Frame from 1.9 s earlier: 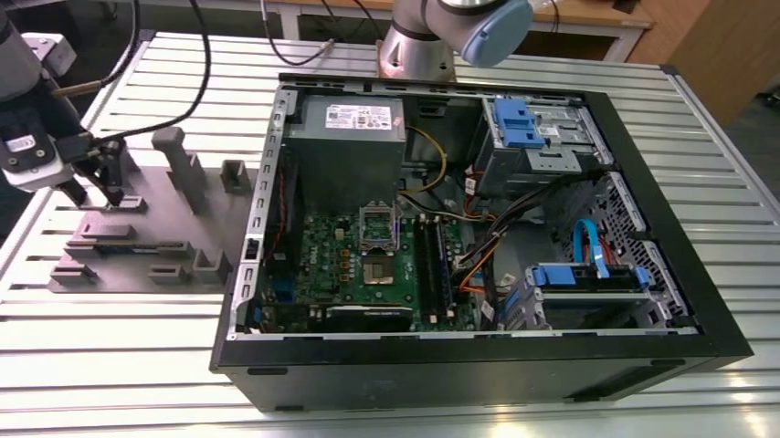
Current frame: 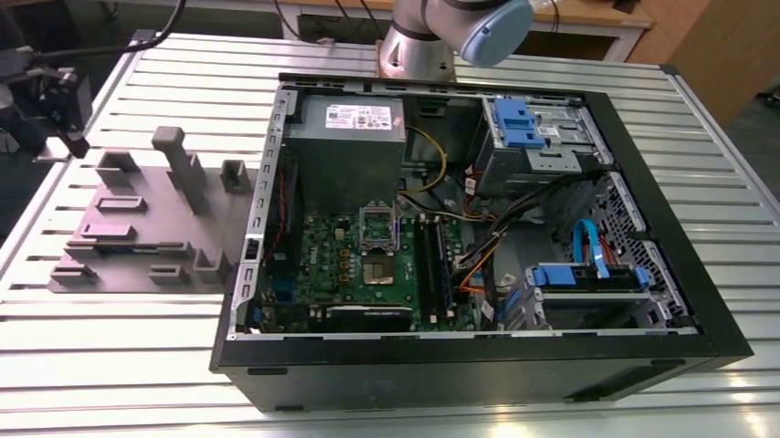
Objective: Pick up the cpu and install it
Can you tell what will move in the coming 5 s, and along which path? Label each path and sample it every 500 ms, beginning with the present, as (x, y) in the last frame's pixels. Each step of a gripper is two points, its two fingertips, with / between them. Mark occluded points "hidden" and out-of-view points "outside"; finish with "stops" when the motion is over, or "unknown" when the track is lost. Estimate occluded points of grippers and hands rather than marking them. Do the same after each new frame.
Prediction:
square silver CPU: (54, 150) (40, 133) (27, 117) (15, 102) (29, 102) (44, 103) (59, 103) (74, 103) (98, 105) (122, 108) (138, 109)
gripper: (84, 160)/(49, 160) (73, 145)/(35, 145) (60, 129)/(21, 129) (50, 116)/(9, 116) (48, 114)/(6, 113) (59, 114)/(18, 114) (83, 115)/(43, 115) (109, 117)/(69, 117) (134, 120)/(95, 120) (158, 123)/(120, 123) (171, 123)/(133, 123)

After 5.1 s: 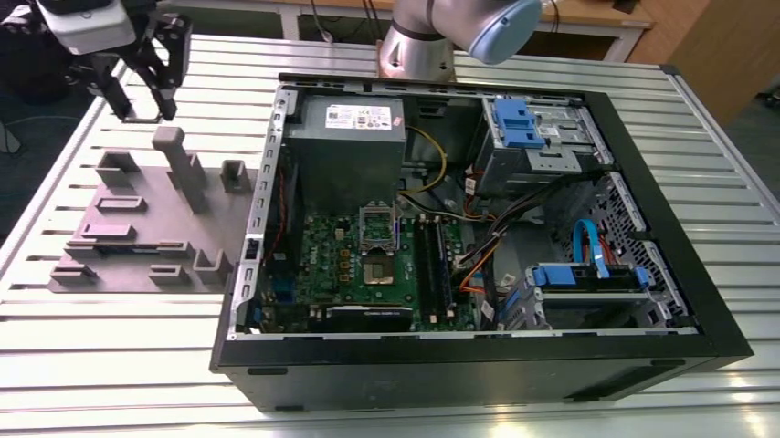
square silver CPU: (141, 109) (144, 104) (156, 102) (181, 105) (197, 106) (207, 106) (217, 107) (227, 107) (238, 108) (259, 111) (287, 114)
gripper: (171, 121)/(132, 121) (169, 114)/(130, 114) (189, 115)/(150, 115) (213, 117)/(175, 117) (236, 119)/(198, 118) (257, 120)/(219, 119) (257, 114)/(219, 114) (258, 117)/(219, 116) (263, 120)/(225, 119) (286, 122)/(248, 121) (309, 123)/(271, 123)

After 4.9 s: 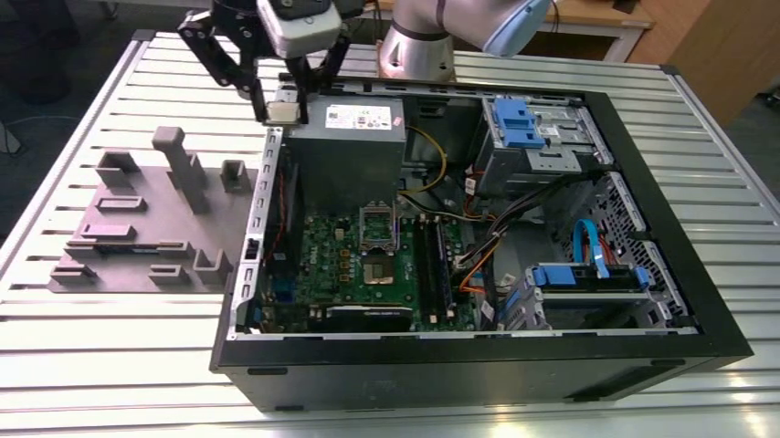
square silver CPU: (282, 113) (307, 118) (323, 124) (323, 130) (338, 133) (357, 135) (379, 136) (383, 135) (387, 134) (394, 135) (402, 136)
gripper: (304, 123)/(267, 122) (344, 127)/(307, 126) (344, 133)/(307, 132) (345, 139)/(307, 139) (358, 141)/(321, 141) (380, 143)/(344, 142) (401, 145)/(365, 144) (407, 145)/(370, 143) (408, 143)/(371, 140) (419, 144)/(382, 142) (433, 145)/(396, 143)

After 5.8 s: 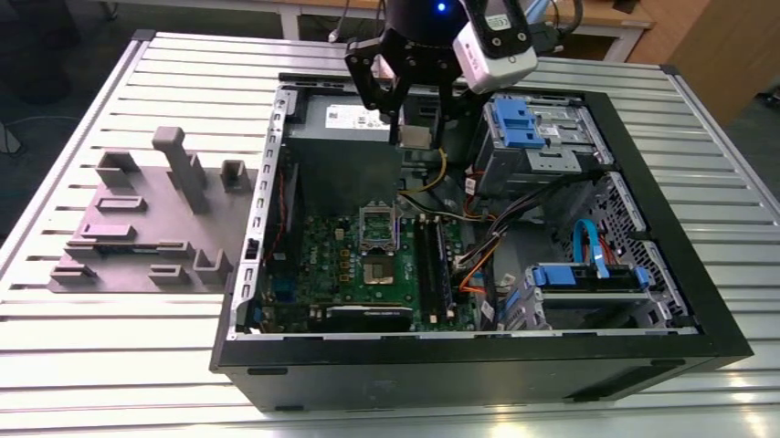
square silver CPU: (416, 137) (416, 138) (415, 140) (415, 149) (413, 157) (413, 159) (412, 163) (411, 170) (408, 180) (406, 190) (403, 198)
gripper: (435, 145)/(398, 143) (435, 145)/(399, 143) (435, 149)/(399, 146) (434, 157)/(398, 155) (433, 165)/(398, 163) (433, 168)/(397, 166) (432, 171)/(397, 169) (429, 178)/(394, 177) (428, 187)/(393, 186) (427, 198)/(392, 197) (423, 204)/(388, 204)

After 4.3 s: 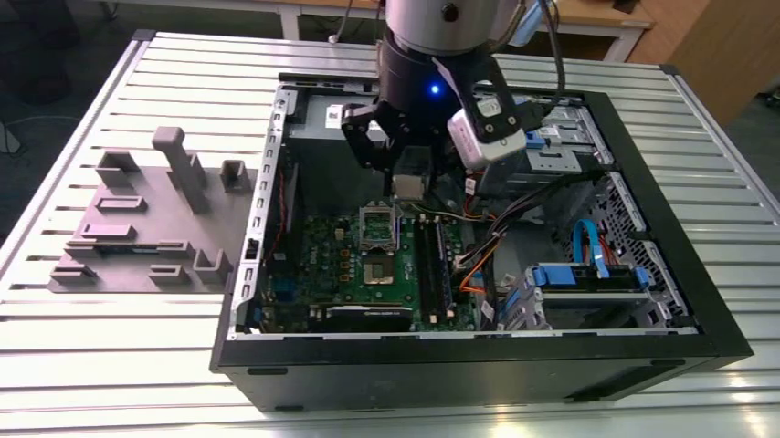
square silver CPU: (408, 187) (405, 195) (402, 202) (401, 211) (400, 219) (398, 224) (395, 229) (393, 234) (391, 239) (389, 244) (388, 248)
gripper: (428, 195)/(393, 195) (423, 201)/(389, 200) (422, 210)/(388, 210) (421, 218)/(387, 218) (420, 226)/(386, 226) (418, 231)/(385, 231) (416, 237)/(383, 237) (414, 242)/(381, 242) (410, 245)/(378, 246) (409, 249)/(377, 249) (408, 255)/(377, 255)

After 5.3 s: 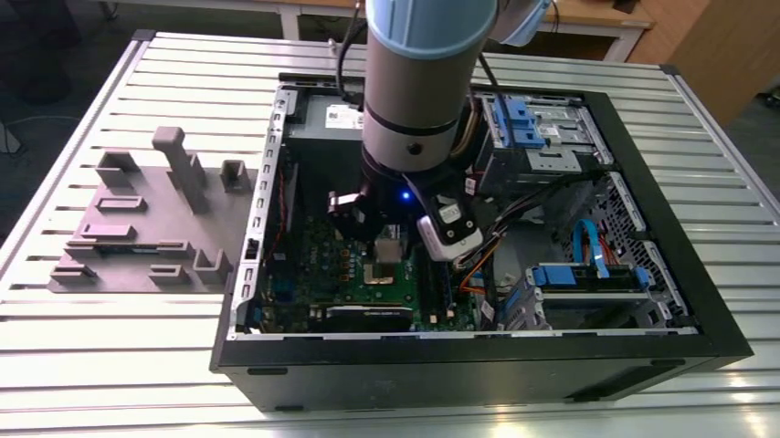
square silver CPU: (388, 251) (385, 255) (383, 259) (381, 263) stops
gripper: (408, 257)/(377, 257) (405, 261)/(374, 261) (403, 264)/(373, 265) (402, 268)/(372, 268) (401, 269)/(371, 269) stops

